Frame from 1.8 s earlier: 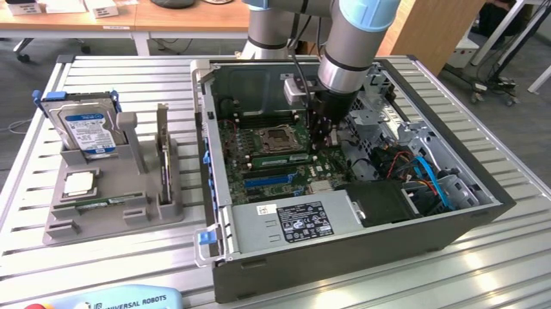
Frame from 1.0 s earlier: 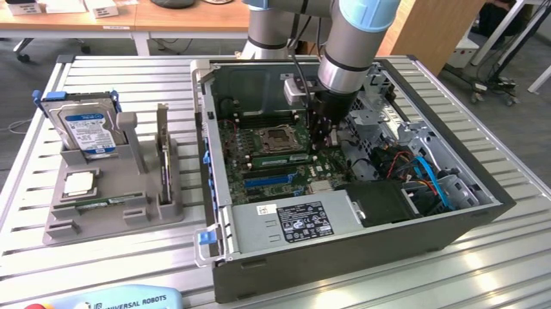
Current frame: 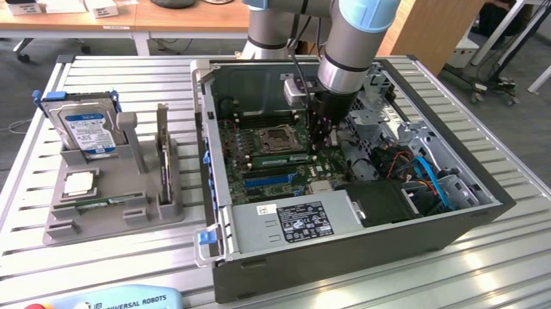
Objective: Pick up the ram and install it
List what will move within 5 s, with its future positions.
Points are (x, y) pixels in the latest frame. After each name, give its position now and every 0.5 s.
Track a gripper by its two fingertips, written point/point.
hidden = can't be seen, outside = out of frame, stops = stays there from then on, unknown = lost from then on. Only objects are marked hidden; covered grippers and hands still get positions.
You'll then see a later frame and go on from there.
gripper: (312, 152)/(312, 152) (311, 153)/(312, 153) (311, 153)/(312, 153) (312, 150)/(312, 150) (314, 146)/(314, 147) (314, 144)/(315, 144) (314, 144)/(315, 144) (314, 144)/(315, 144) (314, 144)/(314, 144) (308, 144)/(308, 145) (303, 145)/(303, 145)

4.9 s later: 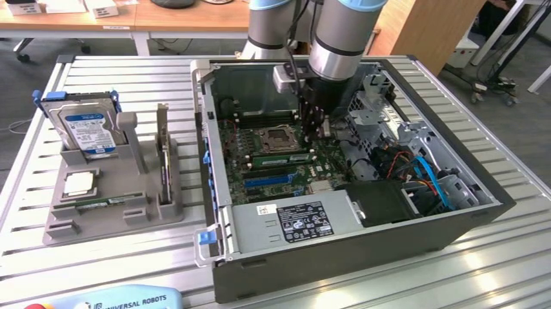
gripper: (304, 145)/(304, 145) (299, 145)/(299, 146) (294, 146)/(294, 146) (289, 147)/(289, 147) (284, 147)/(284, 147) (279, 148)/(279, 148) (274, 148)/(274, 148) stops

